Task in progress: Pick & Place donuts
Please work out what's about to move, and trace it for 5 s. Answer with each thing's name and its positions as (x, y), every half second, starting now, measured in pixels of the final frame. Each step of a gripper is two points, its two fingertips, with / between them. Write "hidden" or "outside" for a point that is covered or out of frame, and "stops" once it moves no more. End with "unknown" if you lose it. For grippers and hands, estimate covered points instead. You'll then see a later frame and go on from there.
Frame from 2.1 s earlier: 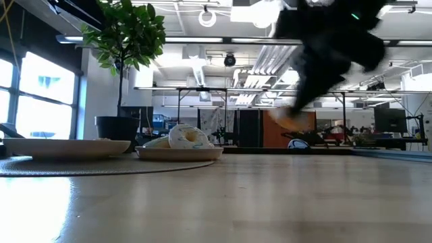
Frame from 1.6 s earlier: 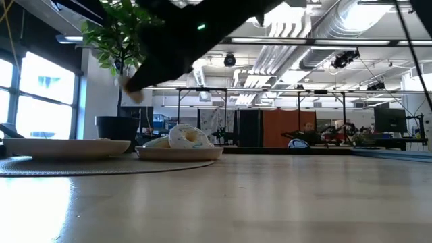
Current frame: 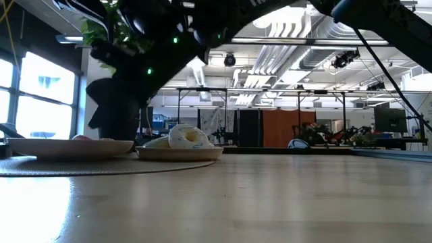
pale green donut: hidden hidden hidden hidden hidden hidden (134, 46) (100, 107) (100, 125) (102, 131) (101, 134)
robot's left gripper: (110, 22)/(110, 16) (108, 23)/(108, 16) (99, 33)/(101, 26) (99, 33)/(101, 26) (99, 33)/(101, 26) (101, 32)/(103, 25) (102, 29)/(104, 22) (67, 56)/(61, 52) (67, 72)/(66, 76) (66, 62)/(71, 61) (83, 95)/(89, 94)
robot's right gripper: (89, 125)/(97, 120) (201, 71)/(199, 71) (418, 81)/(400, 84) outside outside (252, 62)/(252, 62) (141, 71)/(142, 71) (94, 105)/(95, 105) (100, 126)/(102, 126) (102, 130)/(104, 131) (102, 135)/(108, 135)

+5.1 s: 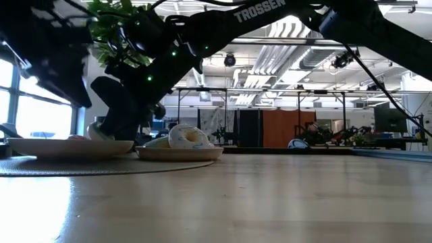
pale green donut: (101, 134) (107, 136) (104, 133) (96, 127) (99, 128) (100, 129) (94, 130) (88, 130) (81, 131) hidden hidden
large beige plate: (70, 148) (73, 148) (73, 148) (71, 148) (75, 148) (79, 148) stops
robot's left gripper: (84, 103)/(92, 104) (61, 139)/(68, 141) (51, 136)/(58, 140) (78, 132)/(85, 132) (72, 148)/(76, 152) (71, 142)/(78, 147) (75, 131)/(84, 135) (78, 106)/(85, 110) (86, 108)/(93, 107) (63, 130)/(70, 132) (74, 109)/(80, 110)
robot's right gripper: (100, 134)/(106, 134) (108, 142)/(113, 141) (104, 133)/(109, 133) (96, 129)/(101, 128) (98, 128)/(102, 127) (100, 129)/(104, 128) (90, 119)/(95, 118) (88, 136)/(93, 134) (79, 128)/(85, 128) (80, 131)/(86, 131) (133, 66)/(136, 66)

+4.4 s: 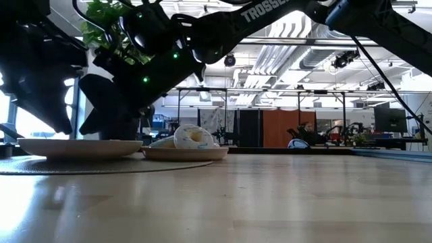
robot's left gripper: (64, 130)/(71, 131) (67, 119)/(74, 120) (92, 49)/(96, 41) (89, 45)/(89, 34) (109, 55)/(108, 44) (111, 54)/(109, 43) (117, 65)/(113, 55) (114, 76)/(108, 66) stops
robot's right gripper: (80, 131)/(86, 130) (112, 86)/(116, 86) outside/(224, 1) outside (355, 23)/(355, 23) (364, 35)/(363, 35) (367, 38)/(366, 39) (363, 41)/(363, 41) (364, 47)/(363, 48) stops

